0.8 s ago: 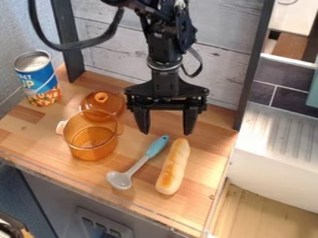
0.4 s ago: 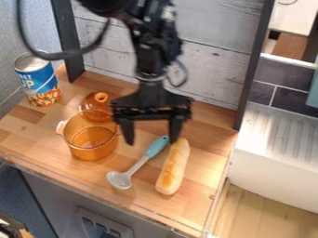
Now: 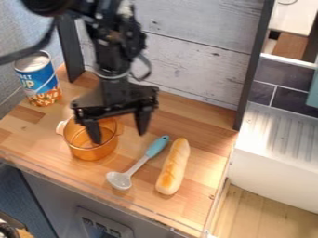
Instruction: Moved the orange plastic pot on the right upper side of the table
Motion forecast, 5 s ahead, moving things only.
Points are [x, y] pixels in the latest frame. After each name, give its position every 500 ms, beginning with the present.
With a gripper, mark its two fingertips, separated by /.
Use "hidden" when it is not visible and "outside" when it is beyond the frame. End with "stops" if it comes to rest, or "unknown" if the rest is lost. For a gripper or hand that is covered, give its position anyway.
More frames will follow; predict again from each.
orange transparent plastic pot: [90, 135] [90, 135] [90, 135] [90, 135] [90, 135] [91, 133] [91, 124] [97, 116] [124, 110] [151, 104] [172, 103]
black robot gripper: [97, 144]/[142, 135] [86, 151]/[121, 134] [74, 159]/[101, 133] [72, 165]/[93, 137] [72, 171]/[93, 146] [78, 162]/[88, 151] [77, 150]/[84, 142] [81, 139]/[86, 134] [103, 128]/[110, 123] [126, 117]/[133, 113] [145, 113]/[153, 110]

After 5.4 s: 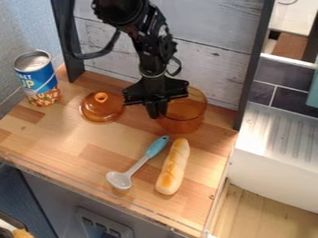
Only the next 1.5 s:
orange transparent plastic pot: [181, 109] [187, 114] stops
black robot gripper: [155, 118]/[163, 115] [160, 122]/[168, 119] [155, 124]/[174, 121] [148, 126]/[179, 123]

